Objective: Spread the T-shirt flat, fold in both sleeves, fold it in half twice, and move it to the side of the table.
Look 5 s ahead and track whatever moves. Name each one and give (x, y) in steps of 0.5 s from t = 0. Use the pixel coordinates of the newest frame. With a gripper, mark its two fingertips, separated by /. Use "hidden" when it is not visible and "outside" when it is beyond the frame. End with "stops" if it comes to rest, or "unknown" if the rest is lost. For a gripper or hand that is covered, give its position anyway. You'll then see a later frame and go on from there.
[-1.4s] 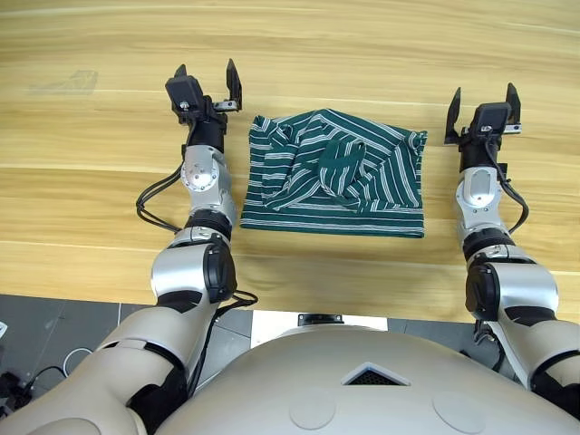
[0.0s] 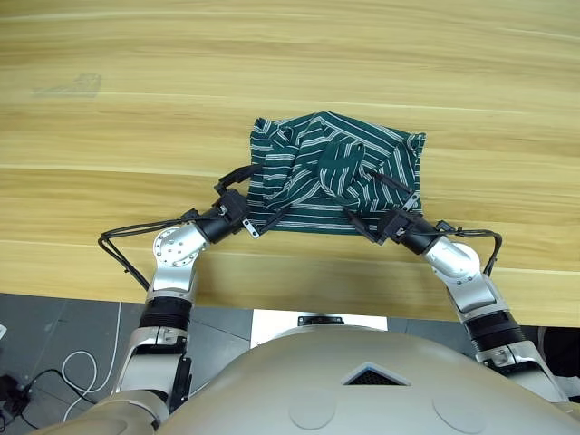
green striped T-shirt: (334, 176) (335, 177) (336, 179) (336, 180) (336, 179) (336, 179) (338, 179) (350, 174) stops
left gripper: (264, 166)/(292, 207) (272, 172)/(295, 209) (280, 178)/(298, 211) (287, 183)/(300, 212) (287, 188)/(298, 207) (288, 192)/(296, 202) (290, 194)/(293, 198) (290, 187)/(292, 190) stops
right gripper: (343, 209)/(370, 172) (338, 216)/(360, 186) (333, 223)/(350, 200) (330, 227)/(343, 210) (334, 220)/(346, 207) (339, 213)/(348, 203) (346, 214)/(350, 209) (368, 200)/(370, 196) (359, 208)/(367, 195) (362, 217)/(369, 202) (365, 209)/(372, 198)

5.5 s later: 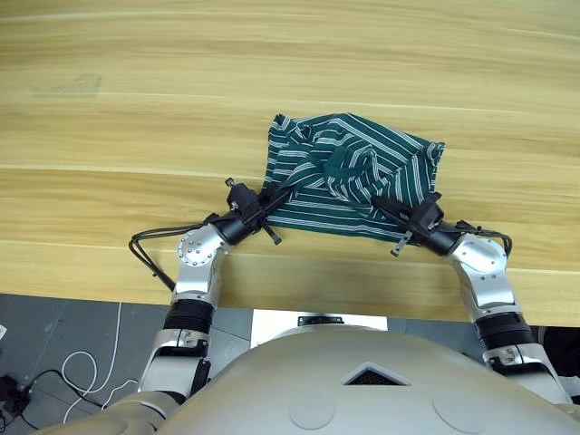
green striped T-shirt: (352, 177) (352, 177) (352, 177) (353, 180) (354, 182) (354, 182) (354, 183) (354, 183) (358, 199) (361, 187) (346, 81)
left gripper: (293, 186)/(295, 188) (293, 187)/(295, 189) (295, 187)/(296, 189) (298, 187)/(299, 190) (300, 188)/(302, 191) (301, 189)/(303, 191) (300, 189)/(302, 192) (299, 189)/(301, 192) (284, 201)/(285, 204) (265, 154)/(266, 158) (254, 99)/(256, 103)
right gripper: (372, 201)/(373, 197) (362, 217)/(375, 196) (365, 213)/(373, 198) (366, 215)/(374, 200) (361, 226)/(373, 202) (360, 229)/(374, 202) (369, 217)/(377, 200) (378, 205)/(381, 198) (425, 181)/(428, 176) (450, 108)/(454, 104) (452, 75)/(456, 72)

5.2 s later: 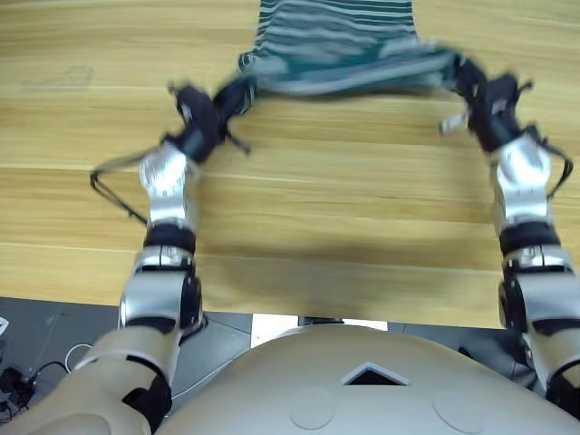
green striped T-shirt: (340, 38) (338, 150) (338, 161) (338, 161) (338, 161) (339, 161) (341, 164) (343, 168) (344, 174) (341, 175) (339, 176)
left gripper: (249, 77)/(252, 81) (259, 231)/(261, 235) (254, 237)/(264, 254) (211, 194)/(238, 214) (230, 127)/(261, 150) (289, 109)/(313, 141) (305, 137)/(326, 165) (306, 132)/(325, 159) (302, 127)/(323, 150) stops
right gripper: (453, 63)/(457, 59) (434, 225)/(436, 221) (420, 249)/(439, 234) (442, 223)/(463, 196) (426, 185)/(445, 155) (372, 186)/(386, 155) (358, 203)/(370, 173) (353, 222)/(364, 190) (358, 243)/(362, 206) (348, 263)/(351, 226) (334, 279)/(336, 246)

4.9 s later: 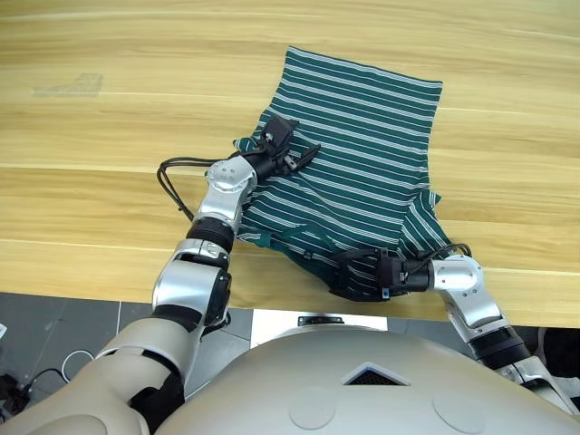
green striped T-shirt: (339, 176) (338, 176) (337, 176) (336, 176) (346, 165) (346, 159) (356, 161) (370, 165) (372, 168) stops
left gripper: (299, 122)/(321, 144) (296, 134)/(322, 157) (293, 146)/(324, 171) (285, 149)/(319, 175) (300, 137)/(337, 162) (289, 136)/(326, 157) (247, 131)/(285, 147) (211, 127)/(251, 139) (207, 138)/(247, 160) (200, 186)/(206, 214) (259, 176)/(259, 204)
right gripper: (330, 291)/(330, 257) (351, 233)/(361, 203) (372, 174)/(393, 148) (393, 142)/(420, 121) (398, 123)/(421, 105) (391, 121)/(414, 103) (412, 148)/(441, 136) (434, 174)/(469, 168) (451, 94)/(492, 87) (578, 50)/(578, 54) (578, 42)/(578, 53)

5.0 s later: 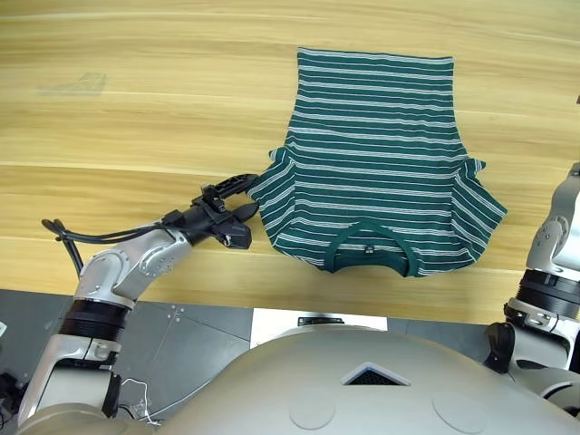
left gripper: (259, 176)/(259, 204) (264, 169)/(263, 192) (268, 169)/(267, 176) (269, 166)/(269, 170) (289, 171)/(289, 176) (317, 180)/(316, 187) (323, 191)/(322, 205) (319, 209)/(326, 223) (282, 149)/(310, 158) (203, 92)/(231, 103) (185, 79)/(214, 90)
right gripper: (578, 42)/(578, 53) (578, 43)/(578, 54) (578, 50)/(578, 59) (578, 49)/(578, 56) (578, 43)/(578, 49) (572, 39)/(578, 44) (567, 39)/(578, 42) (558, 66)/(578, 63) (538, 184)/(569, 160) (498, 228)/(513, 203) (482, 235)/(490, 204)

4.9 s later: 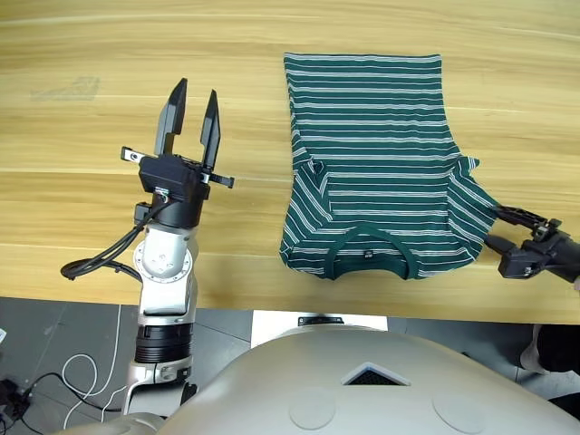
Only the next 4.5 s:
left gripper: (186, 78)/(214, 89) (184, 82)/(214, 94) (186, 91)/(214, 101) (196, 100)/(223, 111) (206, 110)/(232, 120) (217, 121)/(240, 131) (225, 136)/(242, 149) (234, 151)/(244, 167) (246, 174)/(249, 192) (263, 208)/(259, 229)
right gripper: (481, 237)/(491, 208) (483, 224)/(488, 188) (477, 205)/(476, 198) (457, 207)/(456, 201) (437, 209)/(436, 204) (425, 209)/(425, 203) (444, 201)/(448, 189) (463, 192)/(471, 175) (474, 198)/(482, 174) (474, 226)/(474, 192)

